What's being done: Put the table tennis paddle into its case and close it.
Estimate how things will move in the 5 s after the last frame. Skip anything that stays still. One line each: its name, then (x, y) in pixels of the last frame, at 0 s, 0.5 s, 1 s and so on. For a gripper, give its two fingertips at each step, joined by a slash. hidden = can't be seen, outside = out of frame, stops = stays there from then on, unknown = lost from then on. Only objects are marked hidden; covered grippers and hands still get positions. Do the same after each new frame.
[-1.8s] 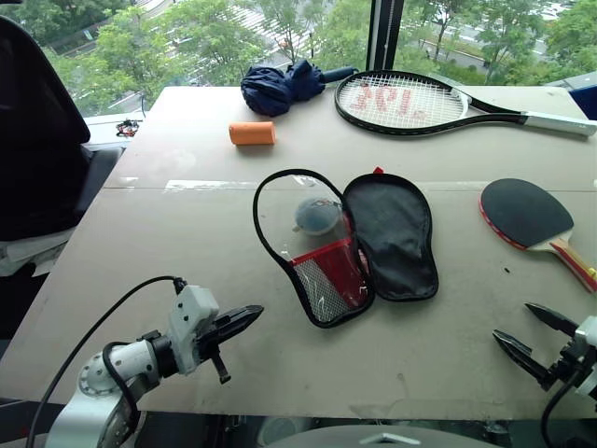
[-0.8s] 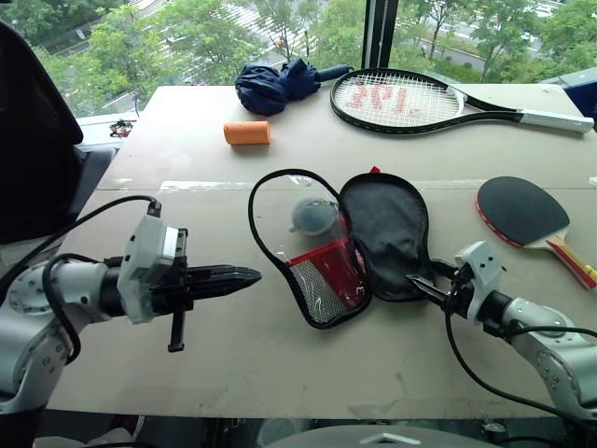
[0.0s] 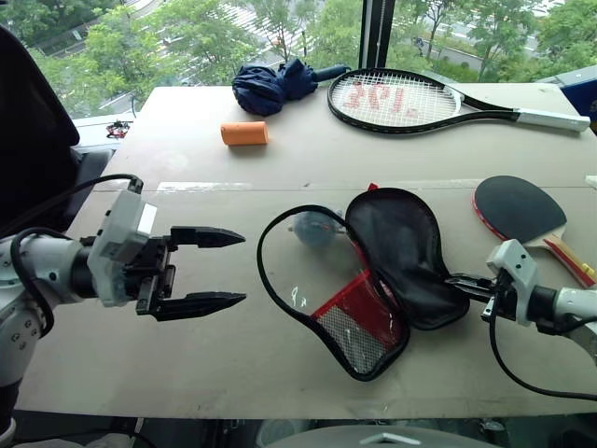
table tennis paddle: (527, 219) (527, 219) (523, 216) (483, 193) (410, 216) (393, 228) (395, 229) (396, 230) (399, 231) (403, 232) (406, 233)
black and red paddle case: (364, 277) (373, 281) (369, 280) (368, 280) (369, 280) (368, 275) (366, 273) (365, 273) (368, 273) (378, 271) (402, 255)
left gripper: (245, 240)/(246, 296) (255, 236)/(253, 296) (264, 234)/(259, 297) (258, 234)/(253, 295) (252, 234)/(247, 294) (252, 234)/(245, 295) (252, 234)/(245, 295) (256, 267)/(253, 325) (281, 285)/(287, 334) (319, 266)/(328, 312) (364, 218)/(378, 251)
right gripper: (445, 281)/(450, 276) (472, 265)/(490, 244) (532, 257)/(545, 245) (513, 241)/(525, 231) (440, 263)/(452, 252) (416, 271)/(428, 261) (406, 274)/(432, 252) (425, 270)/(458, 241) (493, 302)/(513, 258) (547, 330)/(559, 274) (557, 325)/(569, 267)

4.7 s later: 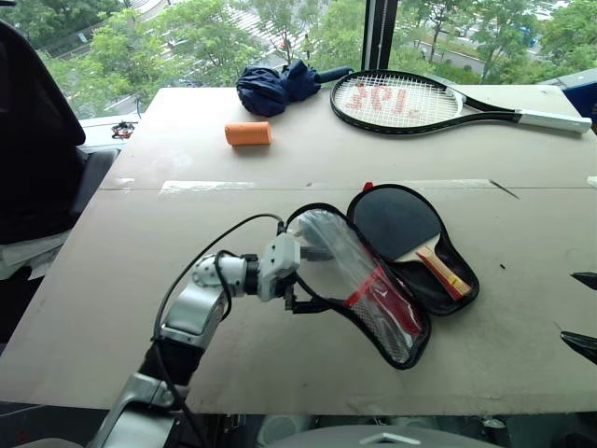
table tennis paddle: (405, 232) (407, 233) (407, 233) (403, 232) (396, 241) (386, 261) (378, 277) (376, 277) (378, 277) (376, 277) (383, 277)
black and red paddle case: (384, 269) (414, 246) (414, 246) (410, 245) (401, 254) (388, 277) (378, 295) (376, 295) (378, 296) (375, 296) (382, 295)
blue-grey plush keychain: (317, 231) (313, 231) (313, 231) (310, 231) (307, 232) (305, 233) (303, 233) (303, 233) (305, 232) (310, 218) (355, 178)
left gripper: (334, 255)/(343, 303) (383, 193)/(401, 216) (328, 179)/(341, 222) (302, 196)/(308, 247) (292, 204)/(295, 258) (295, 208)/(296, 261) (296, 214)/(295, 265) (281, 209)/(286, 250) (296, 212)/(301, 245) (304, 213)/(307, 217) (357, 175)/(358, 183)
right gripper: (561, 333)/(571, 274) (554, 319)/(568, 262) (464, 262)/(487, 233) (441, 254)/(452, 241) (426, 263)/(432, 258) (414, 291)/(418, 289) (412, 318)/(413, 314) (417, 296)/(427, 275) (371, 311)/(375, 285) (366, 311)/(371, 284) (355, 311)/(368, 283)

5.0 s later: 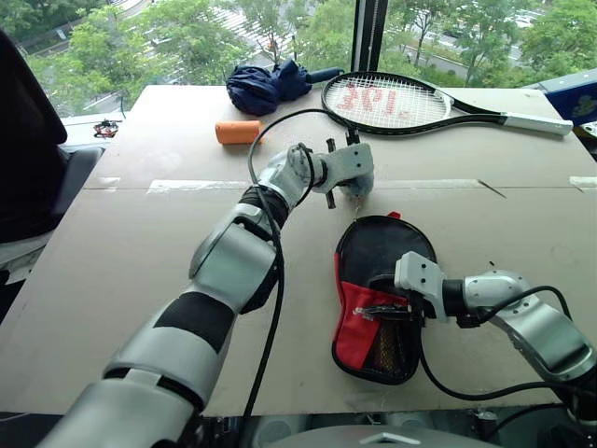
table tennis paddle: (383, 277) (390, 278) (394, 279) (395, 280) (398, 281) (410, 282) (416, 282) (421, 284) (427, 287) (432, 295) (433, 308)
black and red paddle case: (382, 295) (387, 296) (390, 297) (391, 299) (394, 301) (409, 301) (417, 301) (422, 304) (426, 307) (430, 313) (428, 324)
blue-grey plush keychain: (355, 178) (406, 183) (442, 192) (457, 221) (469, 234) (469, 230) (466, 228) (476, 236) (502, 271) (532, 343) (504, 414)
left gripper: (357, 175)/(358, 183) (404, 180)/(405, 187) (439, 188)/(440, 196) (449, 219)/(451, 226) (458, 236)/(459, 246) (432, 245)/(434, 263) (424, 262)/(426, 280) (426, 283)/(427, 291) (431, 288)/(431, 295) (434, 296)/(434, 303) (434, 302)/(433, 310)
right gripper: (355, 311)/(368, 283) (358, 310)/(369, 283) (359, 310)/(370, 283) (360, 313)/(368, 285) (368, 310)/(376, 281) (409, 285)/(417, 258) (445, 240)/(460, 219) (462, 228)/(472, 215) (489, 262)/(496, 255) (519, 332)/(525, 324) (491, 403)/(496, 390)

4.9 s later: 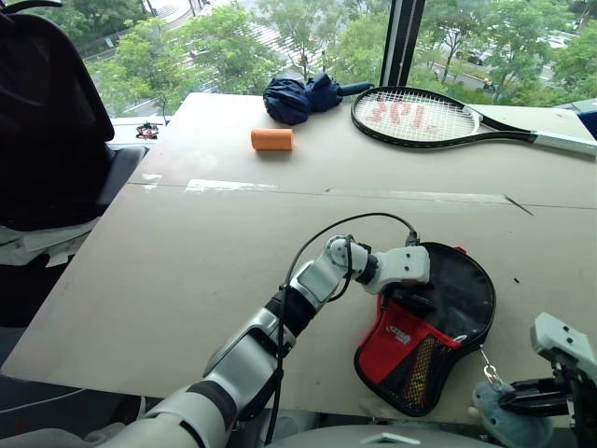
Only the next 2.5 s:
blue-grey plush keychain: (512, 414) (474, 411) (481, 401) (489, 391) (494, 381) (501, 394)
left gripper: (435, 302)/(434, 310) (432, 301)/(431, 309) (431, 300)/(430, 308) (430, 299)/(429, 306) (429, 296)/(428, 304) (395, 251)/(399, 267)
right gripper: (498, 402)/(504, 391) (461, 405)/(467, 387) (467, 392)/(472, 376) (473, 379)/(476, 364) (485, 371)/(479, 322) (504, 316)/(511, 270)

